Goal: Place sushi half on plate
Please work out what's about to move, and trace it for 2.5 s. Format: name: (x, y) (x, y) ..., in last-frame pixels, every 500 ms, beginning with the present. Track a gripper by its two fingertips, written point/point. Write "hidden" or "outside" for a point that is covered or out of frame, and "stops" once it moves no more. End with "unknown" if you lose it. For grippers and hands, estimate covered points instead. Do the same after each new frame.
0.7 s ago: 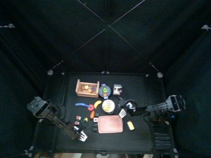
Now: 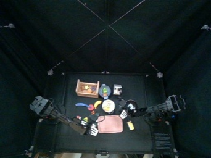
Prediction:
white slotted spatula: (91, 130) (102, 124) (107, 125) (108, 125) stops
white slotted spatula: (126, 112) (129, 112) (130, 112) stops
robot's left gripper: (90, 125)/(96, 129) (102, 121)/(108, 123) (106, 123)/(112, 124) (106, 125)/(112, 126) stops
robot's right gripper: (118, 113)/(121, 109) (121, 114)/(124, 109) stops

